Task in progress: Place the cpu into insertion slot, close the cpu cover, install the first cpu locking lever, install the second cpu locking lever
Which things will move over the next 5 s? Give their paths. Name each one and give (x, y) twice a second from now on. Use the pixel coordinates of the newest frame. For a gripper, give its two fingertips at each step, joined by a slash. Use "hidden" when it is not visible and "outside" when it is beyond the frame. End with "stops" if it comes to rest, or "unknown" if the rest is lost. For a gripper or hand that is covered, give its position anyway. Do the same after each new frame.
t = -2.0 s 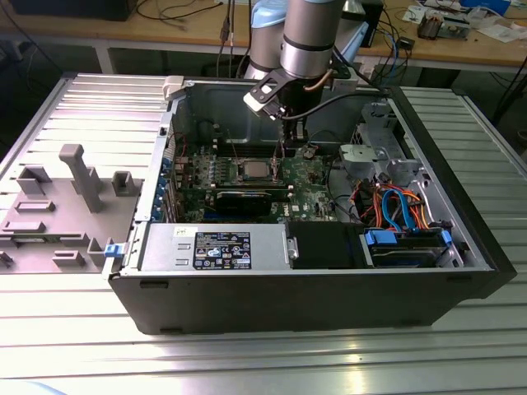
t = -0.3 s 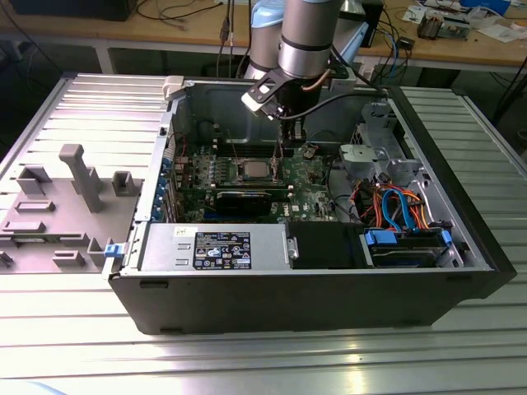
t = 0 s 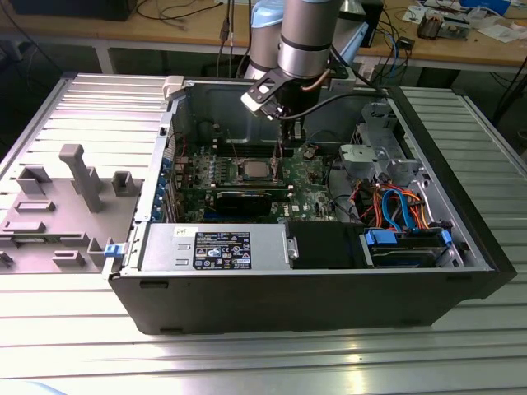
metal CPU socket cover: (278, 156) (277, 156) (277, 156) (271, 160) (261, 166) (257, 169) stops
gripper: (287, 158)/(287, 158) (286, 158)/(286, 158) (285, 158)/(285, 158) (285, 158)/(285, 158) (284, 158)/(284, 158) (283, 158)/(283, 158) (283, 158)/(283, 158) (282, 158)/(282, 158) (281, 158)/(281, 158) (277, 158)/(277, 158) (272, 160)/(272, 160)

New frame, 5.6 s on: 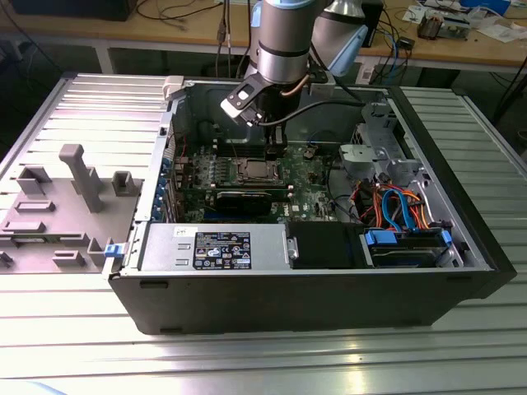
gripper: (270, 162)/(270, 161) (270, 162)/(270, 161) (269, 162)/(269, 162) (264, 163)/(264, 162) (264, 163)/(264, 162) (264, 163)/(264, 162) (261, 163)/(261, 163) stops

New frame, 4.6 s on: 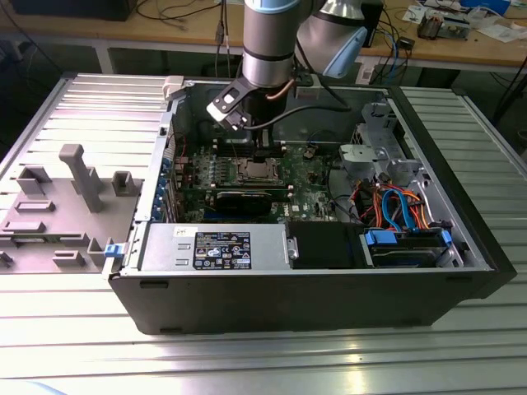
gripper: (259, 164)/(259, 164) (258, 164)/(258, 164) (256, 165)/(256, 165) (250, 168)/(250, 167) (247, 170)/(247, 169) (246, 172)/(246, 172) (246, 173)/(246, 172) (246, 170)/(246, 170) (248, 169)/(248, 169) (256, 169)/(256, 169) (258, 169)/(258, 169)

